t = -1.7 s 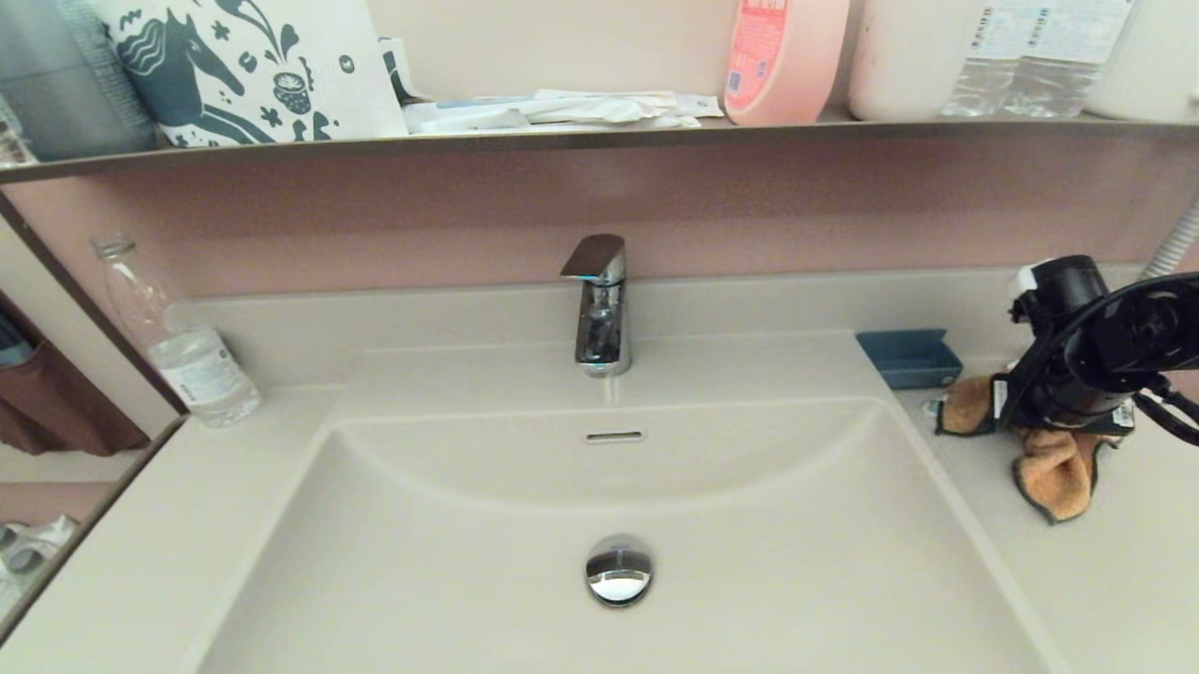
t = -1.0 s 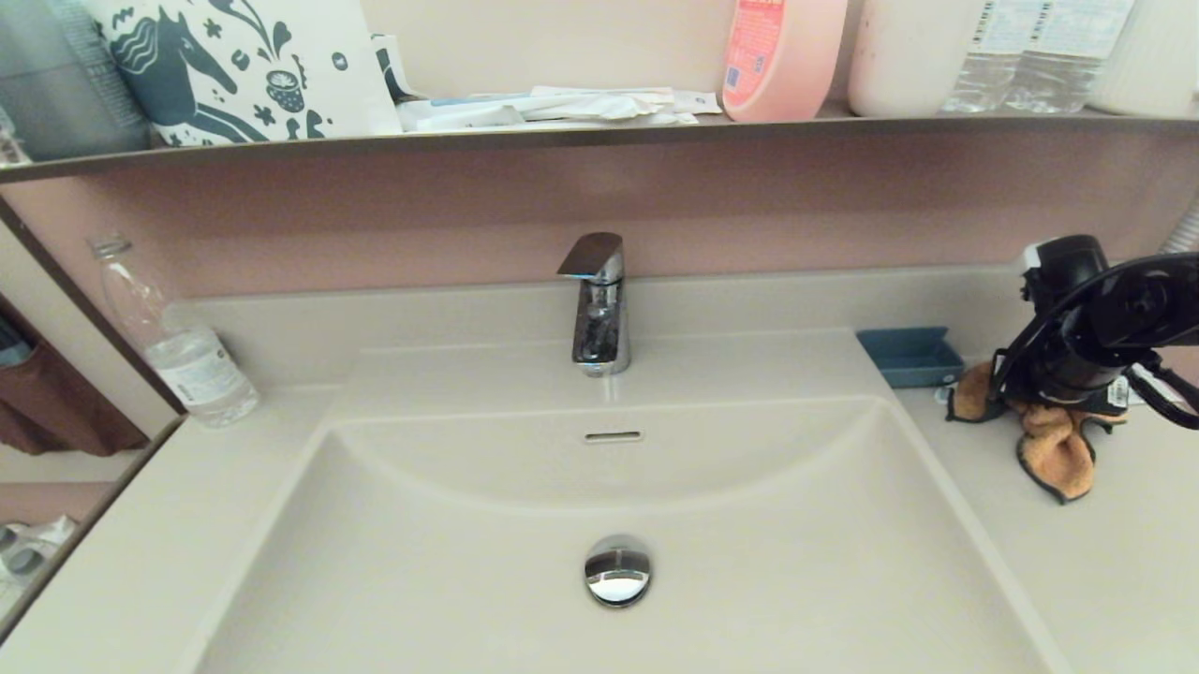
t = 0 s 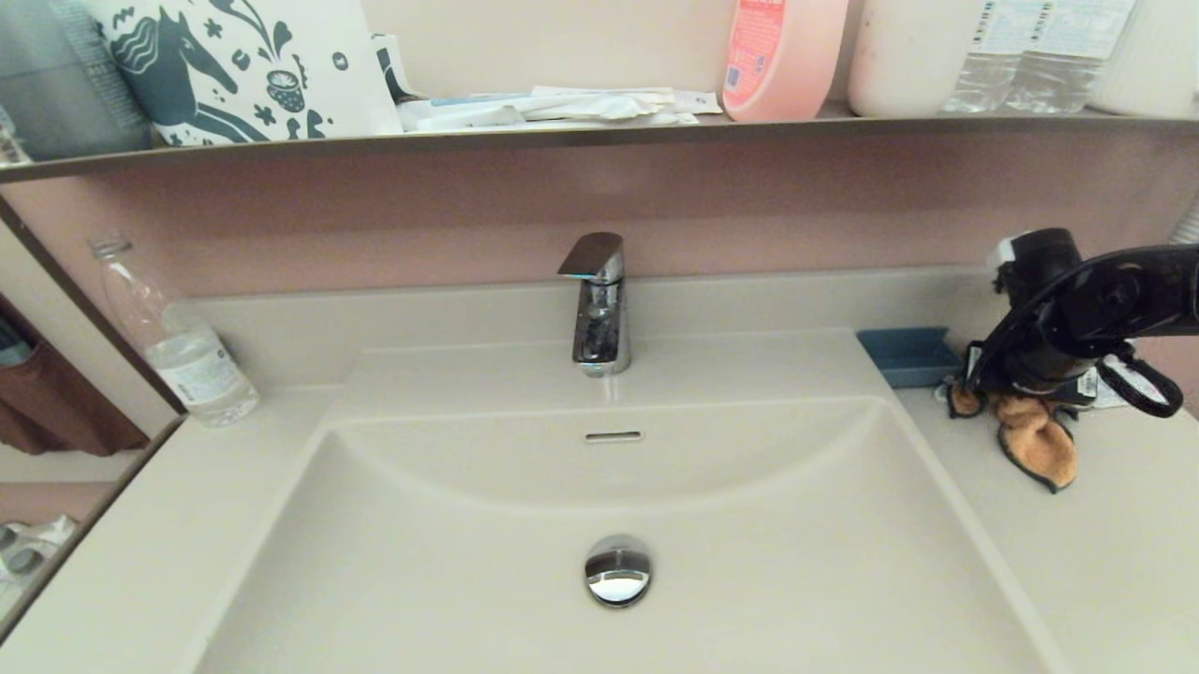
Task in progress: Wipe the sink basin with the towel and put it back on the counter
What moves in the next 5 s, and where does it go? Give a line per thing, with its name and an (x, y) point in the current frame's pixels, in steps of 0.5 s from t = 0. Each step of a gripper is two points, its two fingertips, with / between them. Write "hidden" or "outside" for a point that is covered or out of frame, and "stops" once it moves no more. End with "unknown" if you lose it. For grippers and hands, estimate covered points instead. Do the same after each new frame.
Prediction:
orange towel: (1023, 423) (1000, 465) (1014, 524) (1049, 583) (1090, 607) (1111, 595) (1120, 597) (1117, 624) (1114, 652) (1119, 634) (1113, 589)
robot's right gripper: (989, 387)/(991, 387) (986, 442)/(989, 442) (902, 475)/(905, 475) (990, 579)/(994, 579) (1116, 634)/(1121, 634) (1140, 573)/(1145, 573) (1064, 568)/(1068, 568) outside outside (1137, 672)/(1141, 672) (1101, 586)/(1105, 586)

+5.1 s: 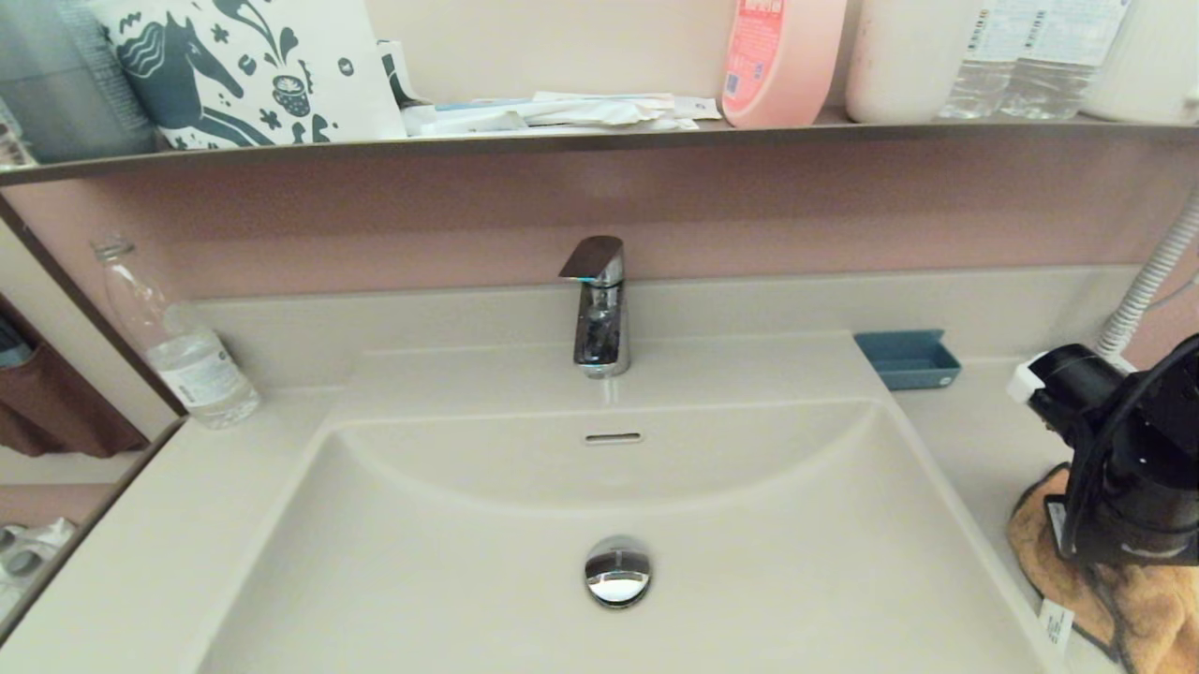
orange towel: (1113, 580) (1128, 533) (1142, 486) (1152, 455) hidden (1195, 577) (1192, 550) stops
robot's right gripper: (1087, 565)/(1091, 566) (1061, 492)/(1065, 492) (1078, 415)/(1083, 416) outside outside outside outside outside outside outside outside

